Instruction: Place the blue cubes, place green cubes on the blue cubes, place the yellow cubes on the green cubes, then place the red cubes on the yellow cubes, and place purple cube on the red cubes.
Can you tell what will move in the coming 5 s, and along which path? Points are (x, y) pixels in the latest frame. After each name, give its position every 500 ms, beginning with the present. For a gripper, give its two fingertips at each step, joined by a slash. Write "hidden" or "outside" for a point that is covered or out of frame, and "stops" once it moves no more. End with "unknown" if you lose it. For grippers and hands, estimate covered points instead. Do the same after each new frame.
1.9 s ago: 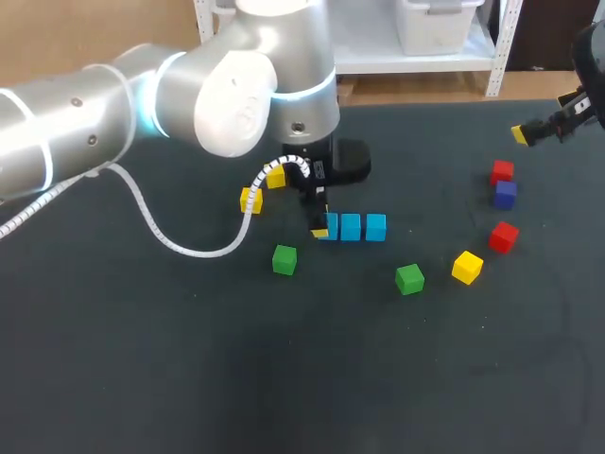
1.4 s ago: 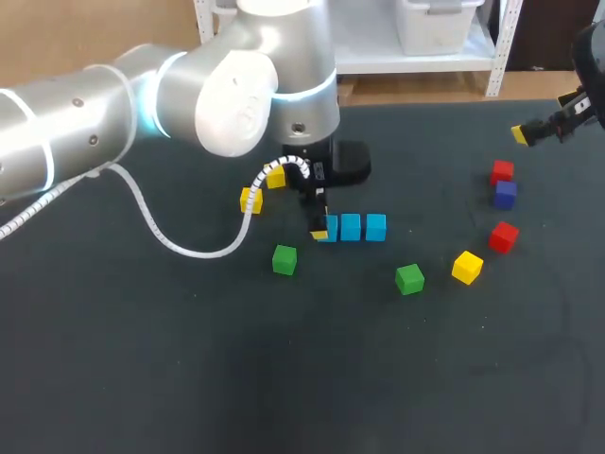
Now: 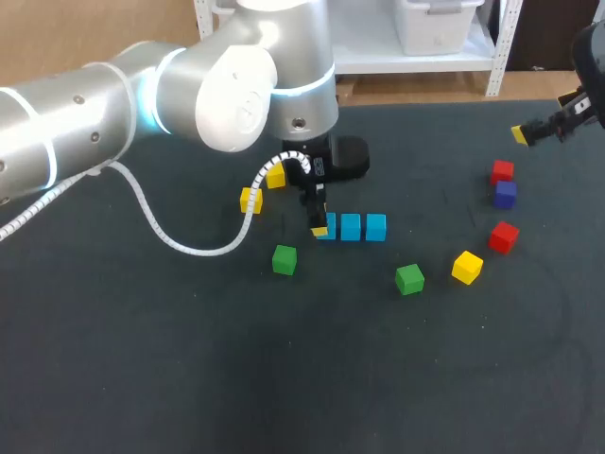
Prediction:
robot's left gripper: (321, 218)/(321, 231) (322, 220)/(322, 233) (322, 213)/(322, 237) (322, 211)/(322, 239) (323, 218)/(323, 231) (323, 219)/(323, 234) (323, 220)/(323, 232) (323, 217)/(322, 238) (322, 200)/(325, 238) (289, 173)/(299, 210) (280, 204)/(278, 251)

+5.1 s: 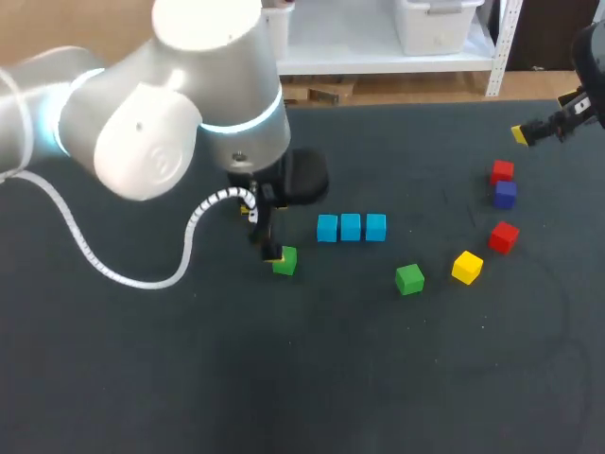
green cube: (285, 260) (285, 260) (284, 259) (280, 254) (276, 250) (292, 238) (313, 226) (329, 217) (336, 213) stops
robot's left gripper: (282, 207)/(277, 256) (285, 229)/(270, 279) (298, 235)/(276, 281) (295, 244)/(280, 275) (278, 246)/(273, 261) (290, 210)/(290, 224) (318, 210)/(317, 225) (332, 206)/(332, 221) (339, 203)/(339, 218) stops

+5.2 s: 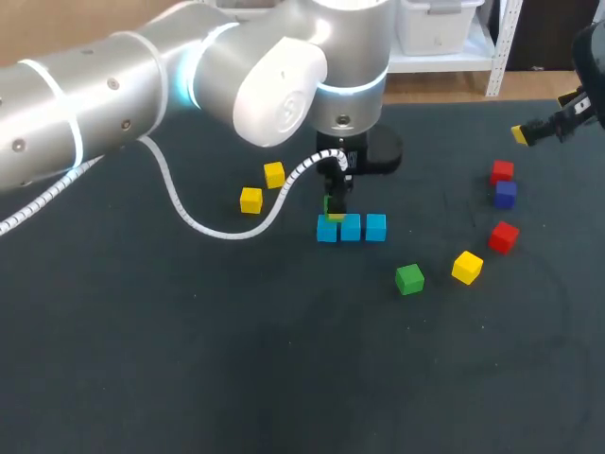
robot's left gripper: (336, 199)/(336, 213) (336, 201)/(336, 215) (336, 203)/(336, 217) (337, 200)/(337, 222) (326, 172)/(331, 215) (266, 140)/(289, 179) (205, 113)/(241, 148) (173, 88)/(217, 119) (166, 89)/(214, 117) stops
robot's right gripper: (519, 135)/(563, 105) (519, 135)/(563, 105) (519, 135)/(563, 105) (519, 135)/(563, 105) (519, 135)/(563, 105) (519, 135)/(563, 105) (519, 135)/(563, 105) (519, 135)/(563, 105) (519, 135)/(563, 105) (490, 138)/(528, 98) (425, 217)/(441, 163)

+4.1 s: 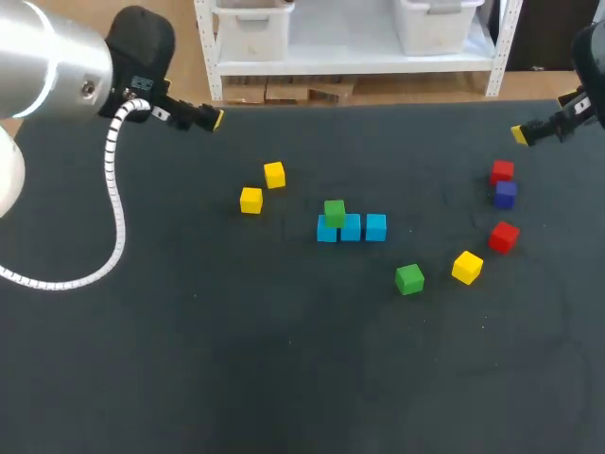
robot's right gripper: (519, 135)/(563, 105) (469, 143)/(505, 100) (429, 235)/(440, 179) (437, 277)/(425, 221) (427, 302)/(409, 252) (426, 302)/(406, 257) (422, 292)/(409, 266) (416, 284)/(410, 272) (421, 288)/(407, 258) (425, 304)/(404, 262) (416, 286)/(408, 267)

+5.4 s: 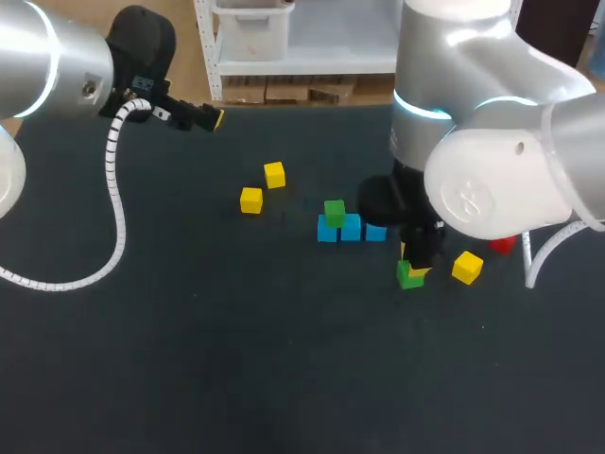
green cube: (410, 273) (404, 227) (386, 211) (379, 213) (374, 213) (371, 214) stops
robot's right gripper: (417, 273)/(412, 260) (411, 232)/(409, 218) (390, 211)/(391, 197) (380, 210)/(380, 196) (377, 215)/(377, 202) (375, 215)/(374, 202) (373, 216)/(372, 203) stops

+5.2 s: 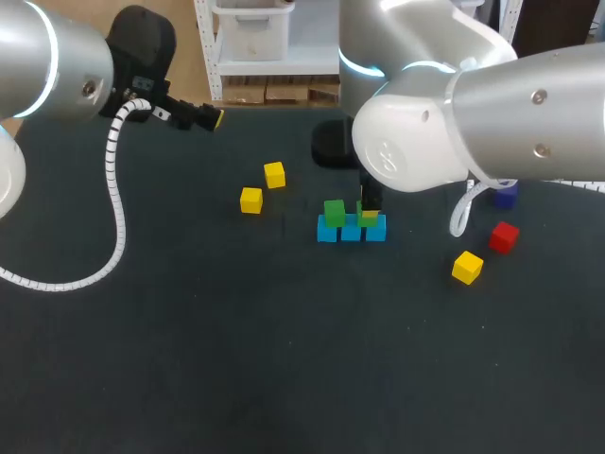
robot's right gripper: (370, 214)/(369, 201) (370, 216)/(369, 200) (371, 229)/(369, 188) (371, 218)/(370, 198) (371, 216)/(370, 202) (372, 220)/(370, 199) (370, 219)/(368, 202) (369, 217)/(368, 203) (368, 219)/(367, 203) (372, 222)/(371, 181) (404, 213)/(416, 170)

